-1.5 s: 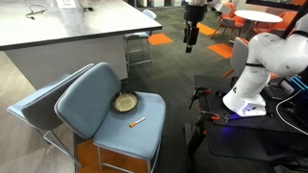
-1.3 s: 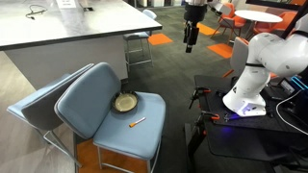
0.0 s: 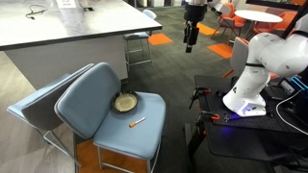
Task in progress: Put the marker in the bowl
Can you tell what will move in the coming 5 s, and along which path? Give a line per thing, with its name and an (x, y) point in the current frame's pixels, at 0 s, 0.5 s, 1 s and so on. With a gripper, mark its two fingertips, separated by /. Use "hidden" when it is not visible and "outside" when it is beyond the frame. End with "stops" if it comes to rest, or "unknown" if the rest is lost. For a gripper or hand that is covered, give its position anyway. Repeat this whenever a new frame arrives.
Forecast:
gripper: (185, 43)/(187, 52) (183, 44)/(185, 54) (170, 66)/(173, 78) (154, 91)/(158, 104) (143, 107)/(147, 118) (142, 107)/(146, 118) (139, 108)/(143, 119) (132, 114)/(138, 124) (131, 119)/(137, 128) (131, 120)/(136, 128) (131, 123)/(132, 125)

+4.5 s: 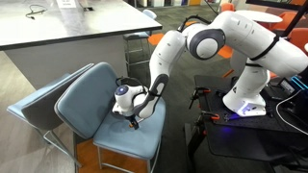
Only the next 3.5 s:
marker with orange cap: (137, 122) (137, 122) (136, 119) (133, 110) (130, 101) (127, 100) (126, 103) (126, 103)
gripper: (130, 120)/(136, 128) (131, 123)/(133, 126) (130, 123)/(132, 125) (127, 115)/(129, 117) (124, 101)/(125, 103) (121, 98)/(122, 100) (121, 98)/(124, 104) (126, 104)/(129, 114)

